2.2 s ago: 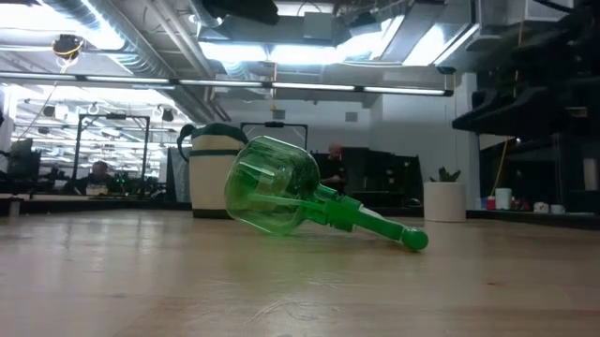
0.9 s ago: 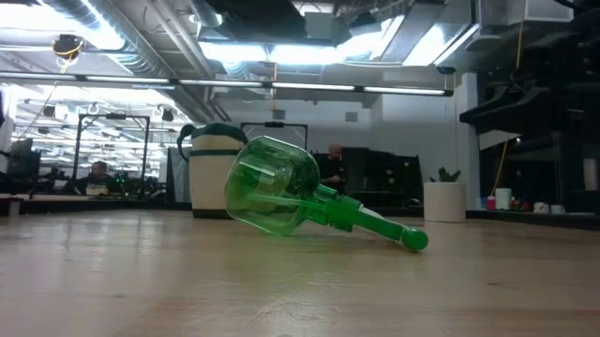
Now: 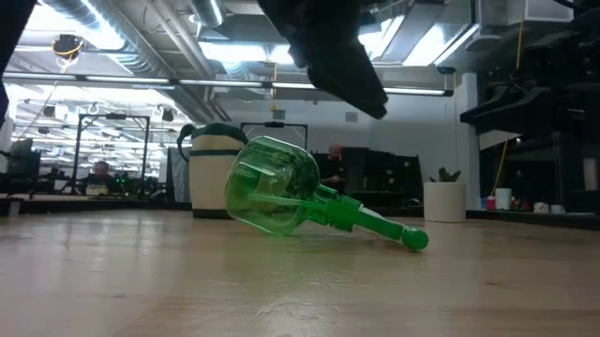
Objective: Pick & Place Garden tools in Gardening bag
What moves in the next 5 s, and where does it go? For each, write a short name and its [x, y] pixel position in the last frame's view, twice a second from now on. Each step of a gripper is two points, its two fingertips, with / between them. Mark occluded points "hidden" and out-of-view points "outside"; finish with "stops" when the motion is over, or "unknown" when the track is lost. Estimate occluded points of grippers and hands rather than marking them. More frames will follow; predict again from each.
green spray bottle: [305, 195] [279, 196] [258, 196] [278, 165] [314, 109] [306, 14] [276, 30] [265, 67] [265, 95] [249, 122] [235, 147]
robot's left gripper: [377, 111]/[376, 100] [353, 196]/[345, 197] [316, 230]/[310, 234] [341, 221]/[335, 225] [369, 123]/[367, 123] [356, 15]/[358, 12] [303, 24]/[311, 26] [288, 61]/[295, 62] [287, 104]/[296, 104] [261, 128]/[270, 130] [247, 147]/[257, 149]

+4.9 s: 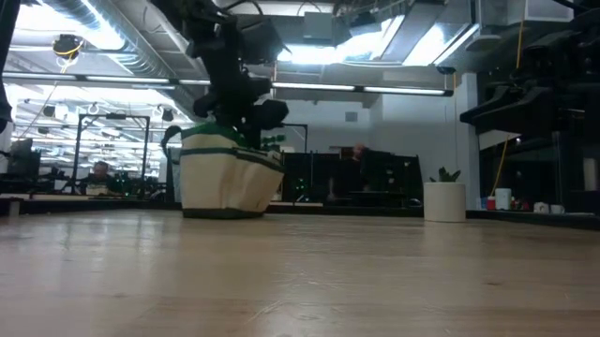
green spray bottle: [234, 146] [238, 150] [239, 152] [242, 152] [246, 153] [246, 153] [246, 153] [243, 157] stops
robot's left gripper: [246, 145]/[256, 147] [252, 147]/[263, 148] [251, 146]/[265, 148] [262, 98]/[275, 97] [274, 81]/[285, 81] [287, 85]/[291, 80] [245, 104]/[245, 96] [206, 89]/[205, 78] [193, 79]/[191, 69] [182, 76]/[180, 65] [173, 75]/[172, 65]

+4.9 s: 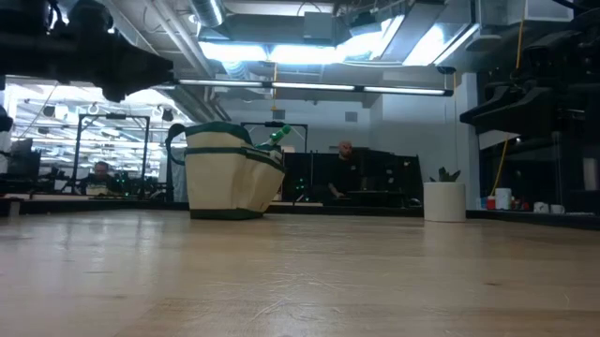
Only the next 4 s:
robot's left gripper: [174, 78]/[174, 68] [171, 104]/[171, 97] [171, 116]/[170, 111] [171, 122]/[169, 116] stops

